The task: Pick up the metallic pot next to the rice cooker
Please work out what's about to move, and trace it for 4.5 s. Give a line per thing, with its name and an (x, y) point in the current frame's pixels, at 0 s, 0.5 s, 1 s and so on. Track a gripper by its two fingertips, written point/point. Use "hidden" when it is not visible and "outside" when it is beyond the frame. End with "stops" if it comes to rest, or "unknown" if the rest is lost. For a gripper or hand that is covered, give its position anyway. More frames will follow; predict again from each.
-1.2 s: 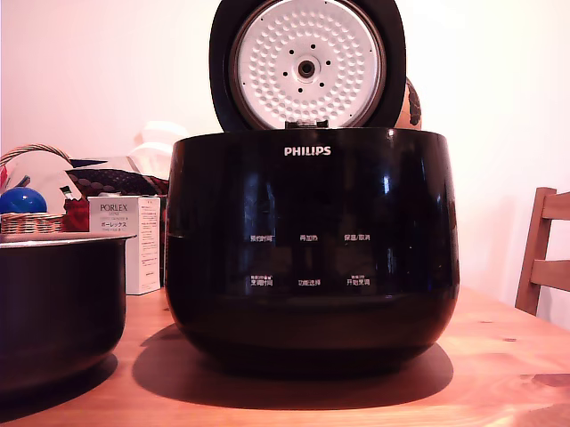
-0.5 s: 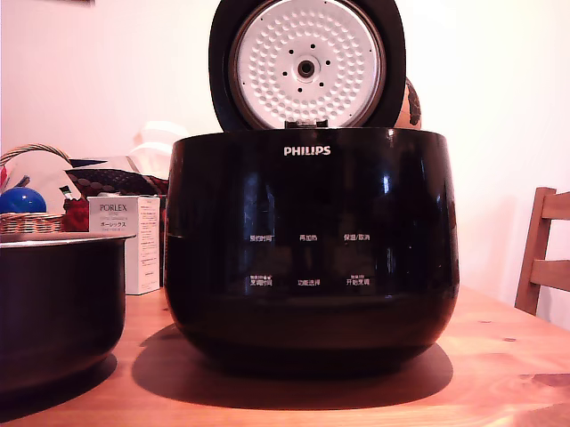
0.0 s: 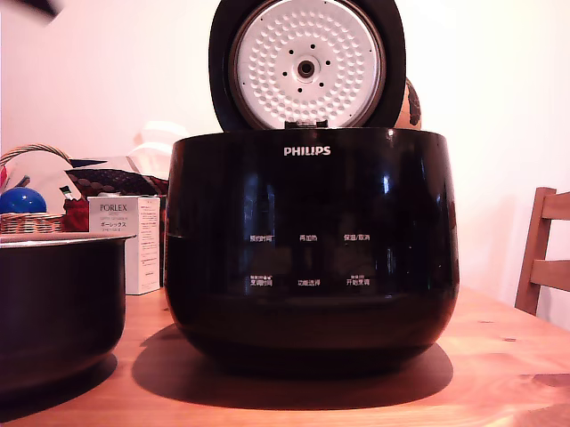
dark metallic pot: (52, 310) (52, 310) (52, 310) (52, 310) (52, 310) (48, 307) (36, 281) (39, 211) (66, 148) (68, 131)
black robot gripper: outside outside (20, 187)/(2, 192) (56, 232)/(22, 242) (69, 283)/(45, 268) (56, 296)/(45, 278) (29, 274)/(26, 262) (37, 202)/(34, 193) (90, 134)/(86, 125) (91, 116)/(86, 107)

